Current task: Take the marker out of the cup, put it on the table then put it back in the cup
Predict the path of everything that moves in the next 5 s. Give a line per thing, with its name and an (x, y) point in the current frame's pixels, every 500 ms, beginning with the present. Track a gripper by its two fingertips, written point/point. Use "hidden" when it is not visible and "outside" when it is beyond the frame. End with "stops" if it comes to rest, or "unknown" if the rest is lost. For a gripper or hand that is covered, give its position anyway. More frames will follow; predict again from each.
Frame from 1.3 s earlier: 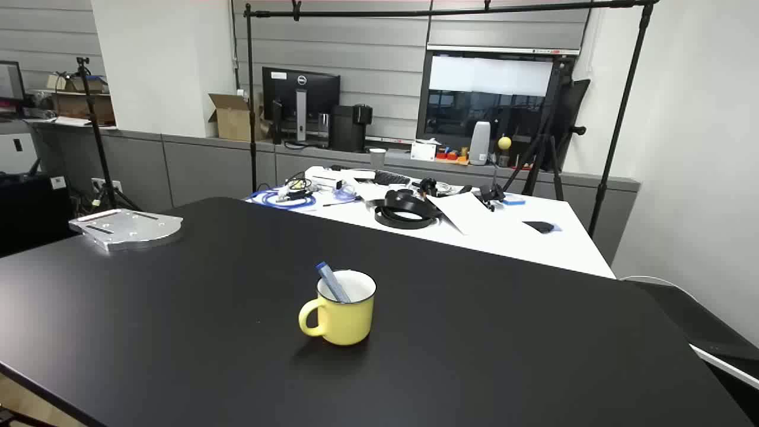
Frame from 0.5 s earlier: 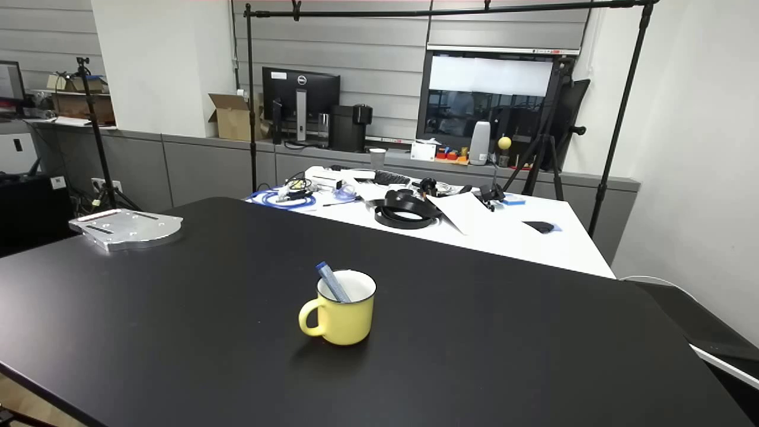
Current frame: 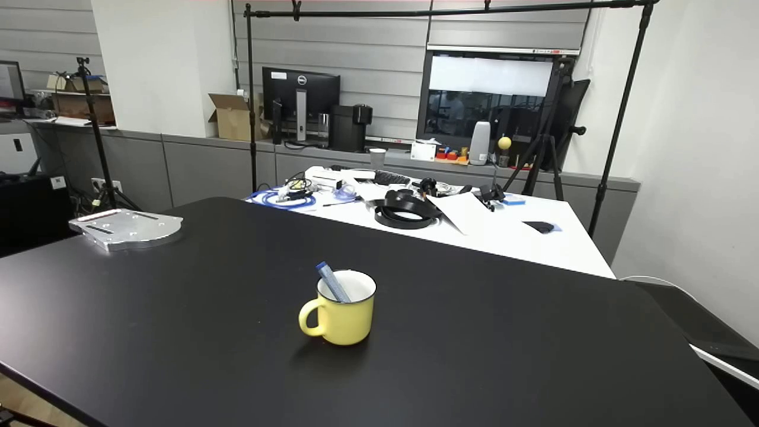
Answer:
gripper: outside (349, 80)/(295, 72) (333, 114)/(280, 102) (339, 131)/(285, 118) (384, 151)/(333, 143) (391, 149)/(341, 143) (421, 122)/(375, 129) (418, 126)/(374, 131) (418, 125)/(374, 131) (401, 157)/(358, 159) (358, 216)/(312, 213)

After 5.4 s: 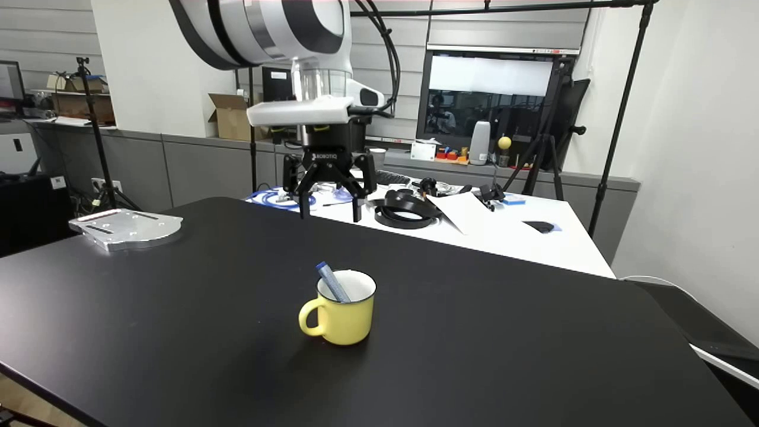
gripper: (356, 220)/(308, 218) (351, 248)/(302, 247) (355, 264)/(303, 265) (351, 273)/(317, 274) (337, 276)/(320, 278) (349, 267)/(304, 273) (342, 275)/(311, 280) (328, 277)/(326, 277) (340, 266)/(321, 270) (348, 245)/(305, 256) (351, 246)/(301, 258)

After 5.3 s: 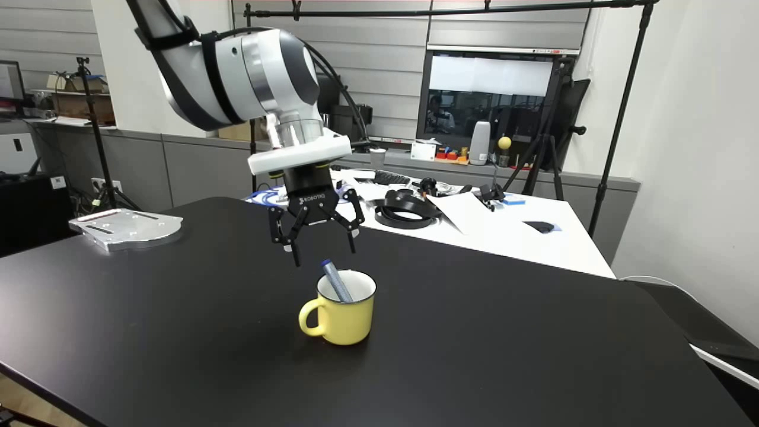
blue-capped marker: (344, 294) (343, 295) (336, 279) (325, 255) (314, 231) (278, 235) (275, 255) (274, 267) (280, 279) (285, 290) (288, 290)
gripper: (351, 252)/(301, 264) (339, 268)/(313, 275) (339, 266)/(326, 269) (351, 230)/(339, 234) (315, 199)/(302, 202) (285, 208)/(271, 209) (284, 236)/(272, 235) (284, 246)/(274, 244) (292, 248)/(271, 242) (318, 234)/(282, 226) (309, 251)/(274, 241)

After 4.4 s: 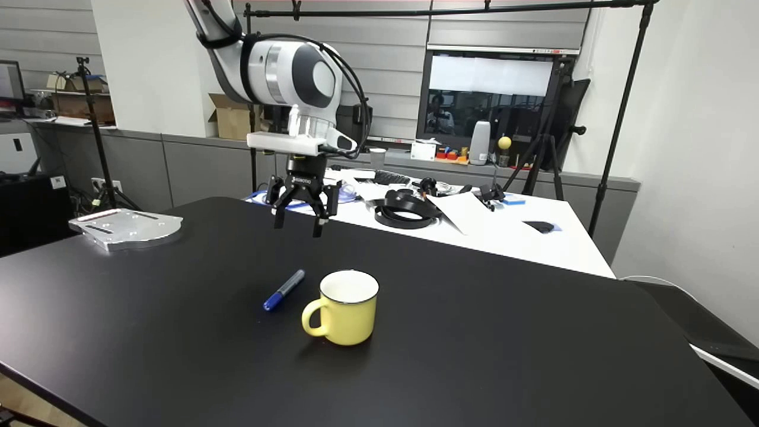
blue-capped marker: (285, 289) (287, 290) (289, 291) (292, 292) (292, 292) (292, 292) (293, 292) (298, 291) (307, 283) (325, 265) (344, 247)
gripper: (315, 237)/(280, 229) (310, 245)/(275, 235) (320, 278)/(280, 273) (323, 287)/(280, 285) (305, 294)/(262, 290) (305, 293)/(261, 289) (299, 288)/(263, 284) (302, 295)/(288, 292) (309, 286)/(300, 284) (315, 251)/(305, 250) (335, 240)/(325, 239)

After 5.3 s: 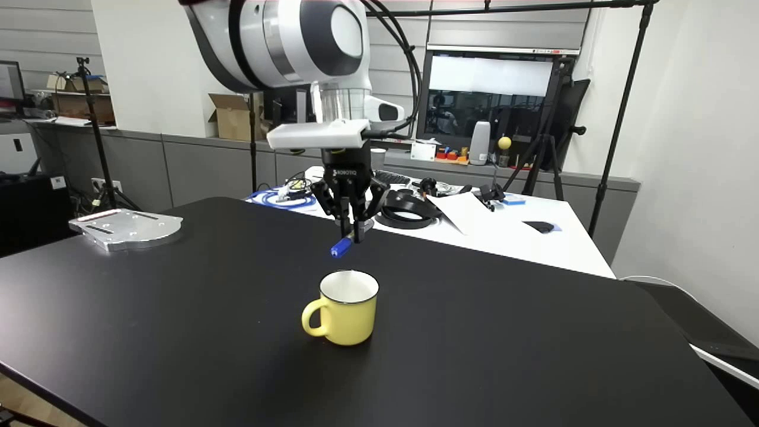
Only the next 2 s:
blue-capped marker: (353, 237) (370, 239) (370, 250) (351, 271) (341, 291)
gripper: (358, 241)/(348, 239) (384, 240)/(375, 239) (375, 250)/(366, 249) (358, 268)/(348, 268) (356, 287)/(328, 284)

